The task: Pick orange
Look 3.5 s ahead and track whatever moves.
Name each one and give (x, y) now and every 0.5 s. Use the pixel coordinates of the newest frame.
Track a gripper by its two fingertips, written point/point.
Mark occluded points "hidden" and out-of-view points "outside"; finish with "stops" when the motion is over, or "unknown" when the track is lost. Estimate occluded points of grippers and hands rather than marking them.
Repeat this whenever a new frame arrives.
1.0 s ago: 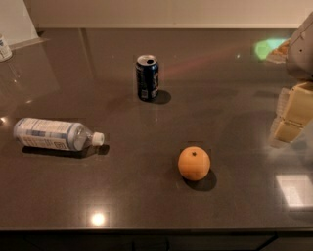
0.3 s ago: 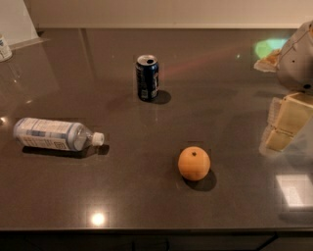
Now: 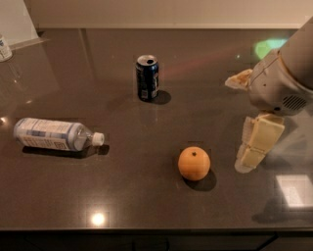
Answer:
orange: (194, 164) (194, 164) (194, 164) (194, 164) (194, 160) (195, 153) (195, 125) (194, 99)
robot gripper: (226, 83)/(241, 170) (196, 101)/(214, 184) (186, 111)/(205, 193) (178, 124)/(198, 197) (177, 136)/(190, 186) (178, 140)/(186, 172) (178, 112)/(183, 143) (177, 87)/(181, 119)

